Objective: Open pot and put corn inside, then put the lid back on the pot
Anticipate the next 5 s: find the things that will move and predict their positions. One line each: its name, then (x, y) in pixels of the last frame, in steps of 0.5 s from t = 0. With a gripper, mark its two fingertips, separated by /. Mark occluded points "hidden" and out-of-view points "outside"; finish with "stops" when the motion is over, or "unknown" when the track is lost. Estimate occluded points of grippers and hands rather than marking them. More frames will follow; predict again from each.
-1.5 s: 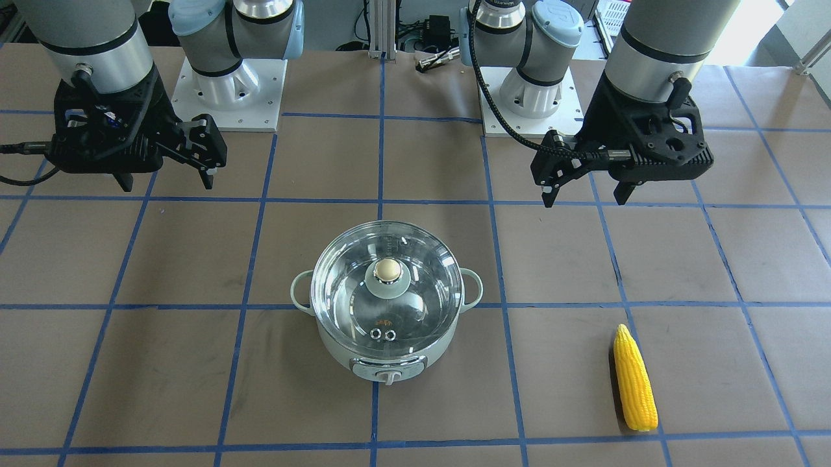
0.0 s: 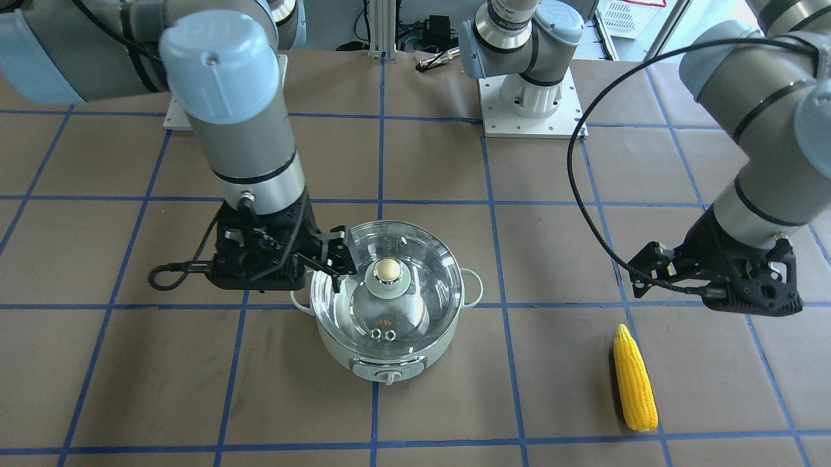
glass pot lid with knob: (387, 280) (387, 280) (387, 280) (387, 279) (387, 278) (287, 258) (170, 236) (54, 214) (48, 217) (49, 221) (65, 230)
yellow corn cob: (634, 379) (634, 379) (634, 379) (632, 378) (630, 378) (586, 358) (536, 336) (486, 314) (450, 308) (415, 303) (391, 300)
robot's left gripper: (699, 296)/(637, 290) (697, 345)/(642, 340) (678, 366)/(629, 362) (653, 372)/(608, 367) (640, 374)/(603, 370) (642, 364)/(621, 362) (616, 337)/(597, 337) (494, 301)/(473, 300) (421, 283)/(402, 282) (398, 284)/(380, 284) (397, 284)/(373, 284)
robot's right gripper: (325, 290)/(255, 288) (396, 302)/(335, 293) (409, 293)/(352, 285) (400, 292)/(360, 286) (397, 291)/(367, 287) (284, 277)/(248, 275) (101, 214)/(60, 216) (36, 198)/outside (38, 201)/outside (36, 204)/outside (37, 212)/outside

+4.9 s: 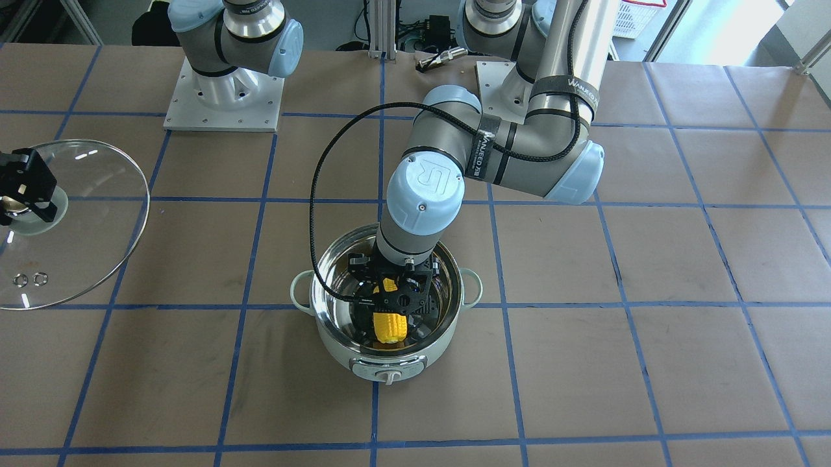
glass pot lid with knob: (49, 224) (111, 247) (172, 270) (237, 290) (346, 276) (388, 272) stops
robot's left gripper: (394, 285)/(375, 284) (416, 274)/(364, 272) (491, 280)/(432, 278) (606, 280)/(542, 280) (643, 230)/(573, 231) (638, 211)/(567, 211) (631, 206)/(563, 208) (608, 195)/(542, 197) (598, 189)/(534, 190) stops
robot's right gripper: (37, 210)/outside (37, 212)/outside (96, 244)/(54, 245) (238, 285)/(200, 286) (367, 285)/(334, 287) (406, 280)/(376, 282) (401, 281)/(371, 283) stops

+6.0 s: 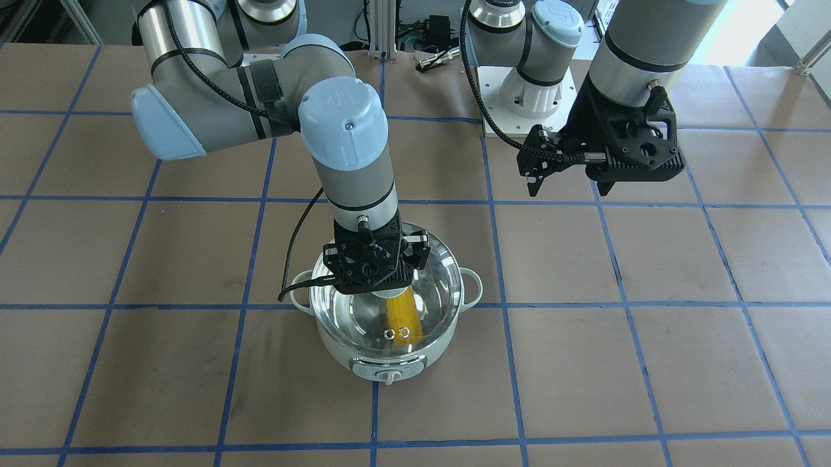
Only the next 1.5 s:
robot's right gripper: (400, 287)/(363, 291) (395, 290)/(357, 294) (322, 271)/(268, 274) (248, 190)/(173, 191)

